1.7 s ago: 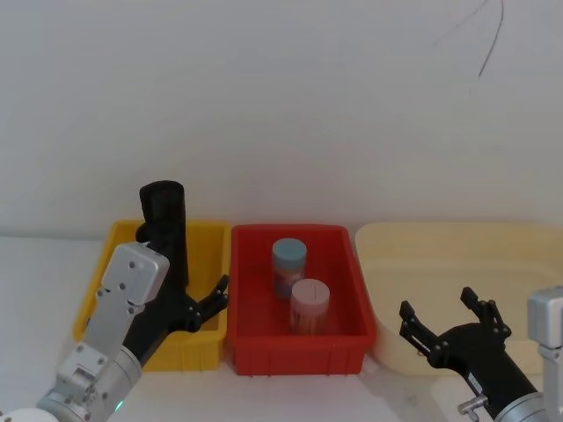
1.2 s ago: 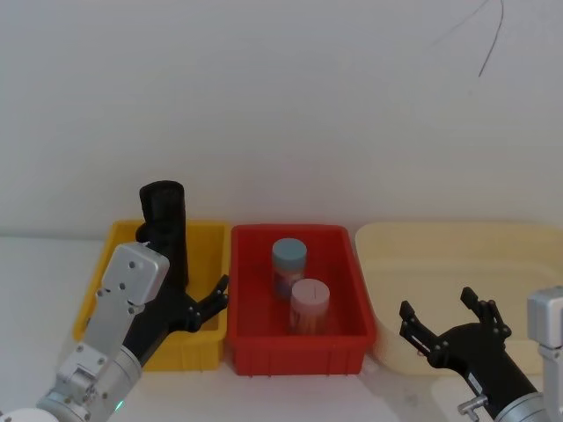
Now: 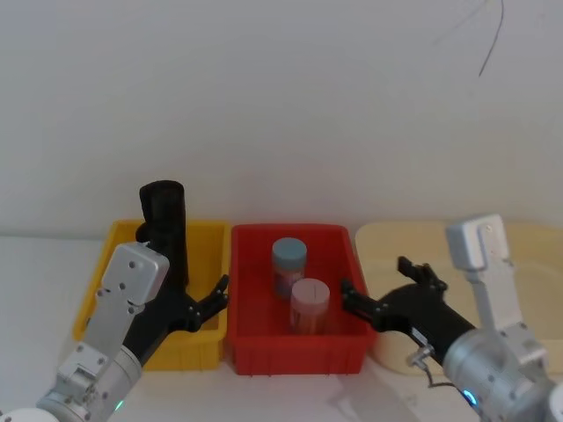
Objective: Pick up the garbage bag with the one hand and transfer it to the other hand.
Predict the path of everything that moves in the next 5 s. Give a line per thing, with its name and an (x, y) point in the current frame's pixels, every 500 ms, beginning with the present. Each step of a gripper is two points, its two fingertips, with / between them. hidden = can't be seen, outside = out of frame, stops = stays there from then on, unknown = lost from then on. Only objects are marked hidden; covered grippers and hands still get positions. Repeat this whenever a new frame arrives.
pink-lidded toothpick jar: (309, 307) (309, 307) (309, 307) (309, 307) (309, 307) (309, 307) (312, 305) (312, 304) (314, 284) (346, 237) (406, 203)
robot's right gripper: (344, 282)/(399, 260) (306, 278)/(353, 255) (293, 281)/(337, 258) (284, 291)/(327, 266) (283, 299)/(324, 272) (287, 305)/(328, 278) (292, 306)/(325, 285) (295, 305)/(322, 287) (295, 289)/(323, 270) (323, 235)/(354, 218) (386, 192)/(421, 179)

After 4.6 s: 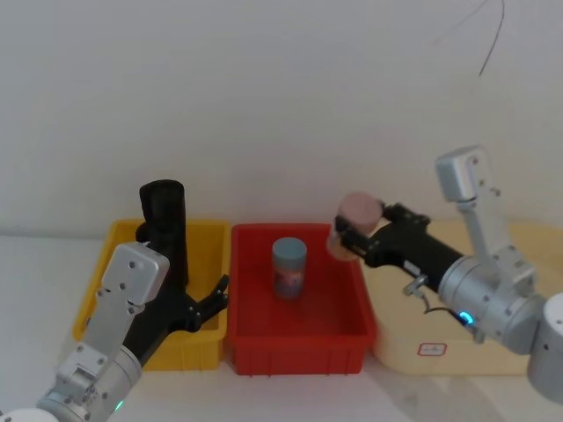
pink-lidded toothpick jar: (354, 226) (419, 198) (445, 256) (429, 267) (413, 279) stops
black garbage bag roll with label: (163, 273) (163, 273) (163, 273) (163, 273) (163, 273) (163, 273) (174, 270) (200, 263) (194, 271) (188, 280) (183, 287)
plain black garbage bag roll: (166, 236) (166, 236) (166, 236) (166, 236) (166, 236) (166, 236) (166, 236) (166, 236) (155, 237) (143, 239) (134, 241)
robot's left gripper: (174, 250)/(228, 281) (174, 250)/(228, 281) (174, 250)/(228, 281) (173, 251)/(228, 281) (162, 256)/(219, 286) (147, 262)/(203, 288) (163, 260)/(214, 286) (173, 251)/(223, 279) (174, 248)/(225, 278) (185, 242)/(235, 272) (166, 233)/(220, 256)
robot's right gripper: (338, 221)/(369, 204) (399, 191)/(434, 178) (431, 225)/(469, 213) (435, 251)/(487, 236) (438, 258)/(490, 243) stops

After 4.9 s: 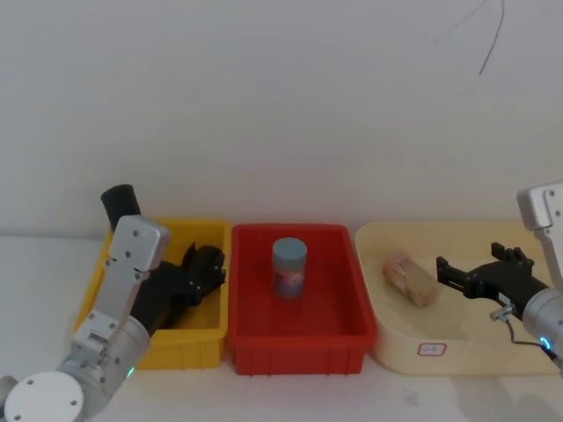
robot's left gripper: (170, 234)/(224, 258) (143, 235)/(200, 248) (137, 254)/(192, 256) (156, 225)/(210, 229) (161, 212)/(214, 216) (151, 214)/(204, 210) (137, 210)/(191, 206) (123, 210)/(178, 207) (120, 211)/(176, 209) (103, 212)/(157, 207) (81, 206)/(135, 197)

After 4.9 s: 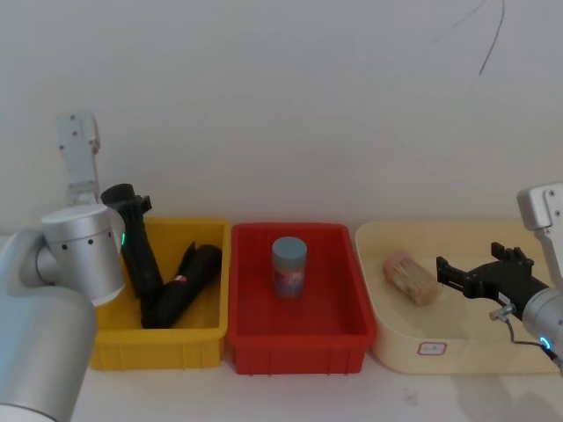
plain black garbage bag roll: (134, 241) (134, 241) (134, 241) (135, 241) (139, 240) (140, 240) (141, 240) (141, 240) (141, 240) (152, 221) (169, 190)
robot's left gripper: (84, 207)/(138, 199) (84, 207)/(136, 197) (101, 212)/(150, 199) (107, 206)/(154, 192) (112, 201)/(148, 190) (118, 199)/(144, 191) (118, 199)/(143, 190) (118, 198)/(143, 190) (118, 198)/(143, 190) (124, 186)/(150, 177) (147, 150)/(171, 141)

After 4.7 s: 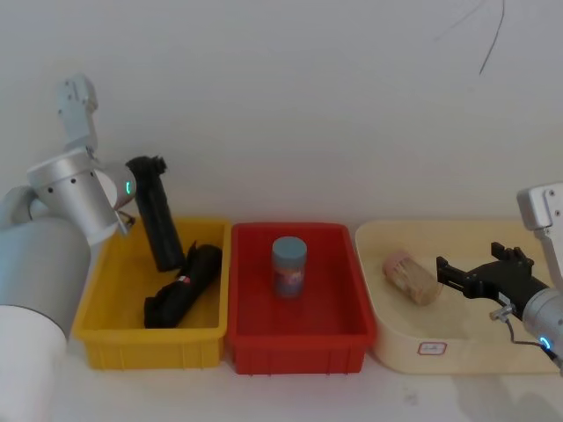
plain black garbage bag roll: (157, 214) (177, 174) (198, 134) (224, 115) (247, 124) (268, 137) (283, 142) (293, 146) (296, 154) (299, 158) (294, 158)
robot's left gripper: (133, 170)/(158, 161) (159, 129)/(183, 120) (182, 82)/(205, 75) (215, 57)/(238, 54) (244, 68)/(267, 68) (268, 80)/(291, 81) (287, 83)/(310, 85) (296, 86)/(319, 90) (302, 93)/(324, 97) (306, 98)/(328, 102) (300, 98)/(322, 102)
robot's right gripper: (439, 261)/(491, 245) (439, 261)/(491, 245) (430, 251)/(480, 233) (425, 218)/(469, 201) (421, 193)/(460, 177) (394, 185)/(432, 170) (372, 187)/(408, 171) (353, 191)/(389, 173) (336, 190)/(371, 172) (326, 191)/(362, 172) (321, 193)/(357, 174)

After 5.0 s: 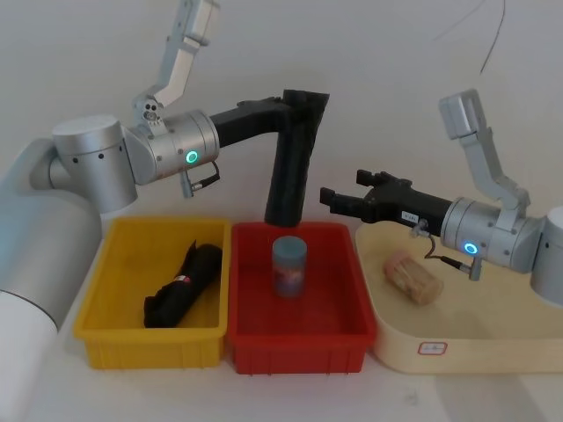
robot's right gripper: (321, 193)/(357, 174) (318, 188)/(351, 171) (299, 179)/(329, 164) (286, 183)/(318, 167) (278, 183)/(309, 168) (265, 181)/(297, 166) (255, 177)/(286, 163) (253, 174)/(278, 163) stops

